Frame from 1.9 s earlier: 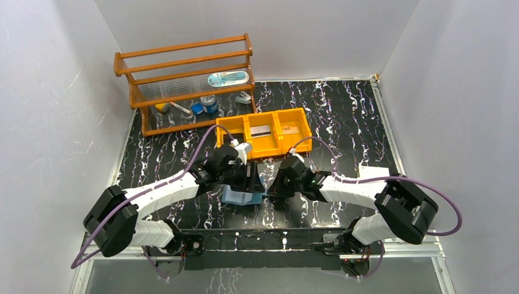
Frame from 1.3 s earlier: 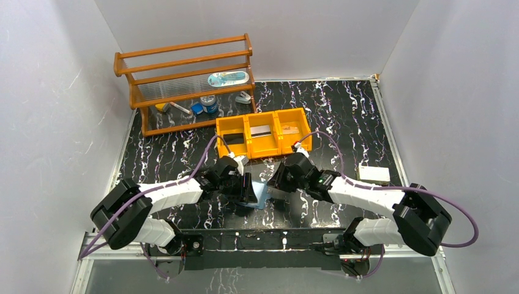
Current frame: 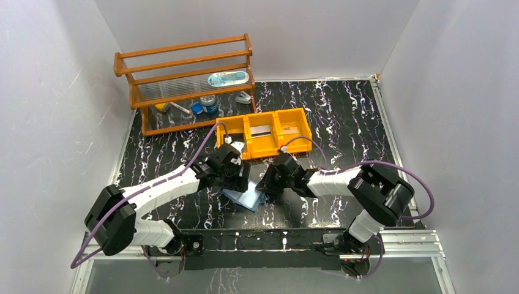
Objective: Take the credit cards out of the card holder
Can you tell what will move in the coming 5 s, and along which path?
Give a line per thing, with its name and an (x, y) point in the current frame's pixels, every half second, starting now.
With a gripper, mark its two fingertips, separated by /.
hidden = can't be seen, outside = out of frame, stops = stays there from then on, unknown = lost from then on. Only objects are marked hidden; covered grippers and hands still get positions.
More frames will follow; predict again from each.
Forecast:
left gripper: (246, 192)/(247, 184) (243, 194)/(245, 186) (244, 192)/(246, 184) (245, 190)/(247, 182) (247, 193)/(248, 185) (253, 195)/(253, 187) (260, 197)/(259, 189) (260, 201)/(259, 192) (253, 194)/(252, 186) (245, 190)/(246, 182) (242, 191)/(245, 184)

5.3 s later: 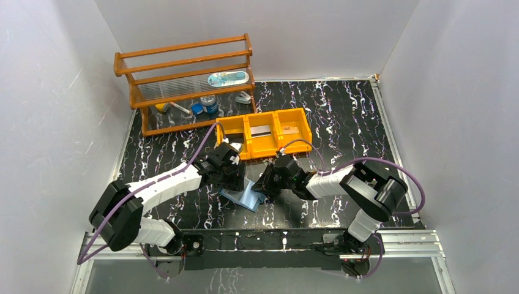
left gripper: (242, 191)/(244, 184) (249, 191)/(249, 184) (252, 191)/(251, 184) (249, 190)/(248, 183) (238, 180)/(236, 172) (236, 182)/(233, 174) (239, 187)/(235, 179) (239, 183)/(235, 175) (246, 179)/(240, 172) (254, 194)/(249, 187) (251, 197)/(248, 191)
right gripper: (251, 189)/(255, 184) (252, 189)/(256, 184) (256, 188)/(259, 184) (264, 186)/(267, 182) (244, 188)/(248, 182) (245, 191)/(248, 184) (256, 192)/(258, 186) (258, 192)/(260, 186) (258, 192)/(261, 186) (255, 189)/(259, 184) (255, 189)/(259, 184)

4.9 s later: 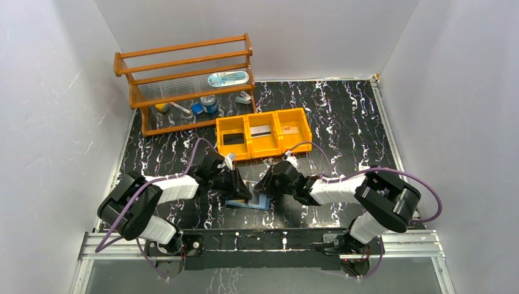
black credit card: (254, 193) (253, 193) (251, 193) (249, 192) (247, 192) (246, 192) (244, 189) (236, 175) (226, 161) (240, 163) (242, 164)
left gripper: (251, 197)/(248, 191) (249, 196)/(246, 191) (246, 195)/(244, 191) (243, 194)/(242, 190) (243, 194)/(242, 190) (243, 194)/(242, 190) (242, 191)/(240, 187) (234, 178)/(232, 174) (225, 166)/(223, 163) (238, 169)/(236, 166) (238, 170)/(236, 167)
right gripper: (255, 189)/(259, 184) (255, 189)/(259, 184) (255, 189)/(259, 184) (254, 190)/(258, 185) (252, 191)/(256, 185) (251, 192)/(255, 186) (251, 192)/(255, 186) (258, 188)/(260, 181) (270, 178)/(264, 168) (268, 176)/(263, 169) (252, 170)/(255, 163)

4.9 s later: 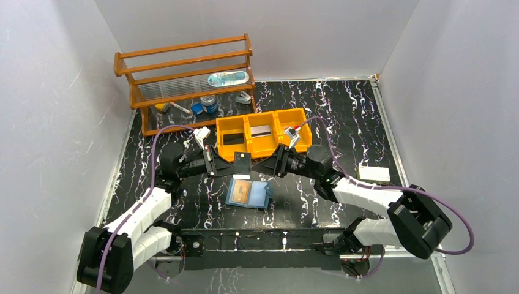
black credit card: (242, 164) (243, 162) (244, 165) (246, 152) (236, 134) hidden hidden hidden hidden (234, 141) (234, 141)
left gripper: (238, 170)/(236, 166) (240, 171)/(238, 167) (242, 171)/(239, 168) (231, 161)/(227, 153) (201, 165)/(197, 154) (198, 164)/(194, 153) (195, 162)/(189, 151) (190, 162)/(184, 150) stops
right gripper: (252, 170)/(255, 163) (248, 168)/(251, 162) (246, 168)/(248, 165) (247, 154)/(250, 151) (236, 140)/(237, 136) (231, 145)/(233, 141) (229, 147)/(230, 143) (229, 148)/(231, 144) (228, 147)/(232, 142) (227, 144)/(235, 140) (230, 145)/(238, 142)

